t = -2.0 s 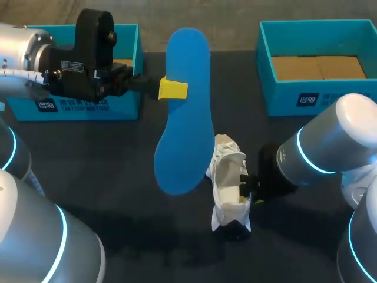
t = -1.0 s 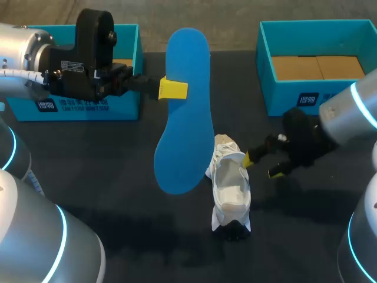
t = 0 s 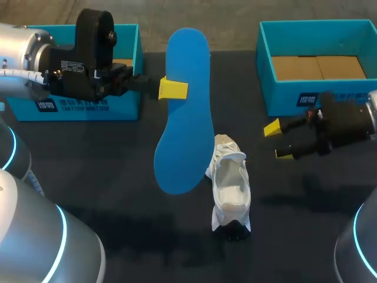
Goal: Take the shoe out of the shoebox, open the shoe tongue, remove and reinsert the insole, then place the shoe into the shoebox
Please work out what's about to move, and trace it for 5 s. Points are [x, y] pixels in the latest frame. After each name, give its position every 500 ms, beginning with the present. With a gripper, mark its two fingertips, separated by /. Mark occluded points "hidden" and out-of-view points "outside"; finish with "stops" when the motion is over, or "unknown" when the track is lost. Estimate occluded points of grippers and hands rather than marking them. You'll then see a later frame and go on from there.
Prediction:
blue and black insole: [185, 115] [185, 115] [184, 108] [183, 92] [188, 79] [188, 75] [181, 78] [186, 75] [185, 67] [194, 77] [207, 94]
robot's left gripper: [186, 91]/[186, 91] [186, 91]/[186, 91] [186, 91]/[186, 91] [180, 84]/[180, 85] [192, 69]/[192, 71] [192, 71]/[192, 73] [183, 65]/[183, 66] [193, 58]/[193, 60] [190, 65]/[190, 67] [199, 72]/[199, 74] [210, 97]/[209, 98]
robot's right gripper: [265, 134]/[275, 153] [265, 127]/[272, 150] [264, 118]/[265, 144] [263, 116]/[262, 142] stops

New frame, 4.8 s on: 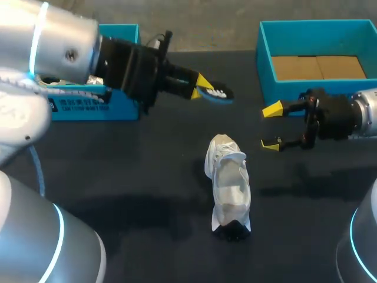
blue and black insole: [207, 91] [207, 98] [208, 106] [208, 113] [203, 114] stops
robot's left gripper: [211, 90]/[210, 92] [209, 102]/[209, 104] [207, 118]/[207, 119] [208, 125]/[208, 126] [199, 124]/[199, 125] [202, 127]/[202, 127] stops
robot's right gripper: [263, 116]/[262, 142] [263, 116]/[262, 142] [263, 116]/[262, 142] [263, 116]/[262, 142] [263, 116]/[262, 142] [263, 116]/[262, 142] [249, 101]/[249, 127] [228, 102]/[229, 123] [211, 104]/[213, 117] [203, 108]/[205, 117] [200, 111]/[200, 112]

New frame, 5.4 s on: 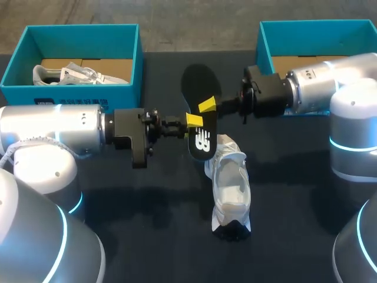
blue and black insole: [201, 112] [207, 118] [207, 125] stops
robot's left gripper: [202, 123]/[200, 128] [187, 116]/[178, 133] [171, 113]/[151, 129] [168, 105]/[145, 125] [183, 78]/[154, 101] [210, 66]/[177, 86] [228, 67]/[190, 78] [227, 71]/[187, 73] [211, 75]/[171, 80] [190, 89]/[153, 98] [171, 86]/[143, 102]
robot's right gripper: [199, 110]/[199, 111] [205, 117]/[205, 118] [204, 126]/[205, 127] stops

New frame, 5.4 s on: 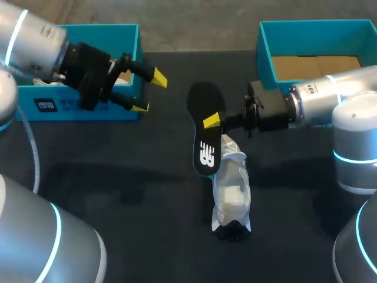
blue and black insole: [207, 126] [207, 126] [207, 126] [207, 126] [207, 126] [207, 126] [207, 126] [206, 127] [205, 129] [204, 130] [187, 146]
robot's left gripper: [165, 86]/[148, 107] [164, 98]/[161, 122] [179, 97]/[183, 122] [194, 100]/[196, 119] [203, 104]/[203, 117] [207, 106]/[207, 117] [210, 109]/[210, 117] [211, 111]/[210, 115] [211, 112]/[211, 113] [209, 114]/[208, 116] [194, 130]/[193, 131]
robot's right gripper: [204, 126]/[204, 127] [204, 126]/[204, 127] [204, 126]/[204, 127] [204, 126]/[204, 127] [204, 126]/[204, 127] [204, 126]/[204, 127] [204, 126]/[204, 127] [204, 126]/[204, 127] [203, 125]/[205, 129] [208, 121]/[215, 141] [234, 131]/[244, 151]

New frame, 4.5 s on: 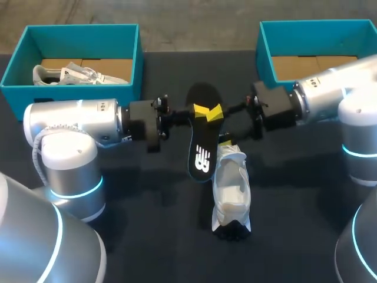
blue and black insole: [204, 130] [187, 146] [181, 157] [183, 177] [188, 204] [195, 207] [204, 208] [210, 207] [218, 208] [220, 205] [222, 204]
robot's left gripper: [209, 114]/[208, 116] [194, 130]/[193, 131] [186, 135]/[186, 137] [192, 158]/[191, 160] [198, 191]/[197, 193] [205, 193]/[204, 195] [214, 197]/[213, 199] [218, 196]/[217, 199] [227, 195]/[227, 197] [228, 200]/[227, 202] [227, 196]/[227, 199]
robot's right gripper: [208, 121]/[215, 141] [234, 131]/[244, 151] [242, 135]/[252, 155] [249, 151]/[261, 165] [260, 183]/[275, 183] [260, 185]/[275, 180] [270, 199]/[279, 179] [272, 198]/[279, 174] [278, 212]/[284, 186] [277, 215]/[283, 189] [276, 215]/[283, 189]

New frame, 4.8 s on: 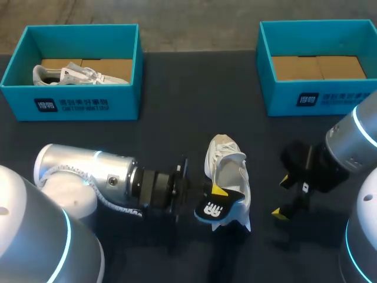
blue and black insole: [221, 203] [222, 206] [222, 208] [219, 205] [216, 202] [217, 199] [219, 203] [222, 208] [226, 209] [228, 210] [229, 206]
robot's left gripper: [227, 197]/[227, 200] [228, 200]/[228, 202] [226, 200]/[226, 203] [223, 201]/[223, 204] [219, 198]/[219, 201] [219, 196]/[219, 198] [223, 199]/[223, 201] [228, 205]/[228, 207] [230, 203]/[230, 205] [233, 204]/[233, 206] [235, 200]/[235, 202]
robot's right gripper: [276, 215]/[283, 189] [275, 218]/[281, 191] [272, 221]/[278, 193] stops

